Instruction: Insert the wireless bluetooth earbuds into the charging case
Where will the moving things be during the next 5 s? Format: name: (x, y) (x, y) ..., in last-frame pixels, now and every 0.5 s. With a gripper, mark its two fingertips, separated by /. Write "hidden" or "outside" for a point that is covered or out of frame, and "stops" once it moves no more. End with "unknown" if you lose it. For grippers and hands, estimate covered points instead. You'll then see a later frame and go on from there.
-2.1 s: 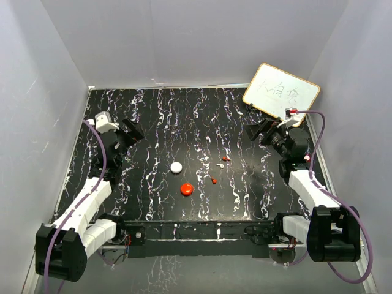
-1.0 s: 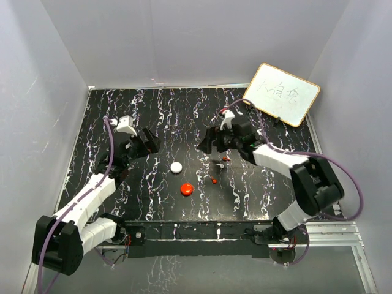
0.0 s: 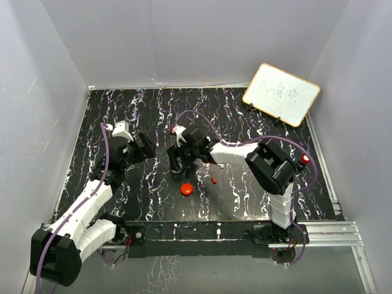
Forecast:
white round charging case: (176, 167) (176, 167) hidden hidden (189, 146) (188, 146) (188, 145) (189, 146) (194, 147) (197, 147) (198, 145)
robot's left gripper: (137, 151)/(155, 145) (136, 152)/(155, 146) (137, 152)/(155, 146) (157, 149)/(170, 143) (173, 143)/(181, 140) (181, 143)/(186, 142) (184, 145)/(188, 145) (187, 146)/(188, 145) (189, 145)/(191, 145) (198, 142)/(198, 143) (198, 142)/(199, 143)
robot's right gripper: (171, 169)/(182, 160) (171, 172)/(180, 163) (176, 170)/(183, 163) (186, 151)/(194, 144) (183, 149)/(191, 141) (182, 149)/(189, 142) (182, 149)/(189, 141) (181, 151)/(191, 140) (206, 131)/(223, 120) (202, 140)/(212, 134) (201, 141)/(205, 139)

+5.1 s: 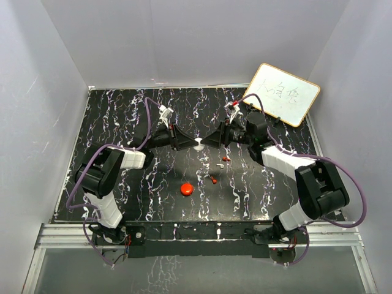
white round charging case: (198, 145) (199, 144) (199, 143) (199, 143) (199, 143) (198, 142) (197, 139) (198, 136) (199, 133) (200, 133) (202, 136)
robot's left gripper: (198, 142)/(199, 143) (199, 141)/(199, 141) (199, 141)/(199, 141) (199, 140)/(199, 141) (198, 140)/(199, 141) (197, 140)/(198, 141) (197, 138)/(197, 139) (198, 134)/(198, 135) (198, 133)/(198, 134) (199, 133)/(198, 134) (204, 135)/(203, 137)
robot's right gripper: (201, 141)/(204, 138) (200, 140)/(203, 138) (201, 139)/(202, 139) (201, 139)/(202, 138) (200, 139)/(201, 138) (199, 137)/(200, 137) (199, 134)/(200, 135) (200, 130)/(200, 132) (201, 127)/(200, 130) (201, 128)/(200, 131) (197, 129)/(196, 135)

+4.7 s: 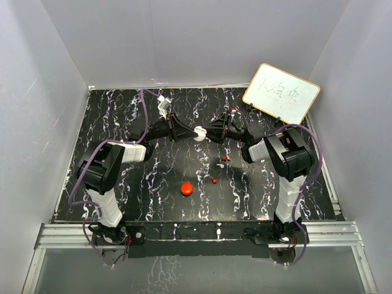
white round charging case: (200, 134) (204, 137) (204, 140) (203, 138) (203, 135) (203, 137) (202, 137) (201, 135) (200, 134) (198, 130) (198, 129)
robot's left gripper: (199, 134)/(199, 135) (204, 135)/(203, 137) (203, 140)/(203, 141) (203, 135)/(203, 136) (203, 134)/(203, 135) (202, 135)/(203, 136) (203, 135)/(203, 136) (203, 131)/(203, 134) (192, 127)/(195, 129) (187, 126)/(189, 126) (192, 129)/(193, 128)
robot's right gripper: (201, 127)/(200, 131) (200, 126)/(198, 133) (208, 110)/(211, 111) (216, 126)/(220, 125) (209, 133)/(212, 132) (205, 137)/(208, 135) (204, 138)/(205, 136) (203, 136)/(204, 135) (202, 135)/(204, 134) (201, 131)/(202, 131) (200, 126)/(202, 127)

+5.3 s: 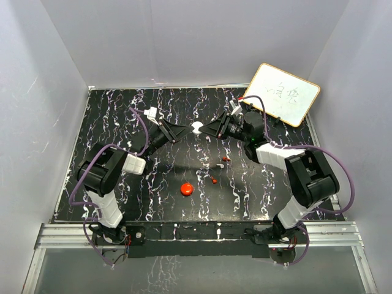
white round charging case: (197, 128) (195, 127) (196, 127) (197, 127) (198, 128) (199, 126) (200, 120) (201, 114) stops
robot's left gripper: (192, 128)/(194, 127) (196, 128)/(196, 128) (196, 128)/(197, 128) (197, 130)/(198, 130) (198, 130)/(198, 130) (199, 128)/(199, 127) (199, 124)/(199, 123) (201, 115)/(201, 115) (199, 118)/(199, 117) stops
robot's right gripper: (199, 129)/(201, 130) (198, 127)/(199, 128) (198, 127)/(199, 129) (199, 127)/(201, 129) (202, 126)/(202, 127) (204, 124)/(204, 125) (204, 121)/(203, 123) (203, 126)/(203, 127) (209, 118)/(209, 120) stops

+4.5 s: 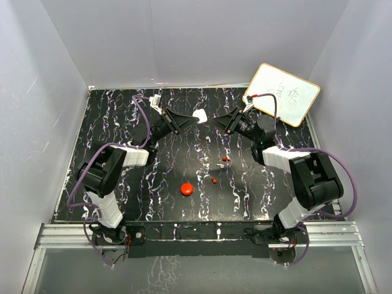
white round charging case: (200, 116) (198, 116) (198, 117) (200, 119) (201, 120) (202, 120) (202, 121) (202, 121) (202, 120) (201, 117) (203, 107)
robot's left gripper: (199, 118)/(199, 118) (199, 117)/(199, 117) (198, 118)/(198, 118) (199, 121)/(199, 120) (202, 122)/(201, 121) (201, 121)/(201, 121) (201, 122)/(201, 121) (201, 122)/(201, 121) (201, 122)/(201, 121) (201, 119)/(201, 118) (202, 109)/(202, 108)
robot's right gripper: (207, 120)/(209, 121) (206, 119)/(207, 120) (206, 117)/(207, 118) (206, 117)/(207, 117) (201, 118)/(202, 118) (203, 117)/(203, 117) (206, 117)/(206, 117) (206, 117)/(206, 118) (206, 118)/(206, 118) (205, 114)/(204, 116) (206, 104)/(205, 106)

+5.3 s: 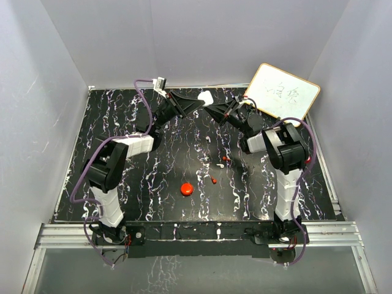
white round charging case: (205, 99) (205, 102) (204, 105) (202, 109) (201, 111) (201, 110) (200, 110) (198, 112) (199, 111) (201, 117) (202, 120)
robot's left gripper: (205, 101)/(204, 101) (204, 103)/(204, 104) (200, 111)/(200, 112) (200, 112)/(200, 112) (201, 113)/(201, 113) (201, 112)/(201, 112) (201, 113)/(201, 113) (188, 107)/(188, 109) (185, 119)/(193, 123) (182, 120)/(190, 129) (183, 123)/(191, 133)
robot's right gripper: (205, 106)/(205, 107) (208, 112)/(207, 114) (214, 112)/(214, 112) (211, 114)/(211, 113) (206, 111)/(206, 110) (205, 109)/(205, 109) (205, 109)/(205, 108) (203, 111)/(203, 111) (202, 107)/(203, 106) (204, 114)/(205, 112) (205, 117)/(206, 115)

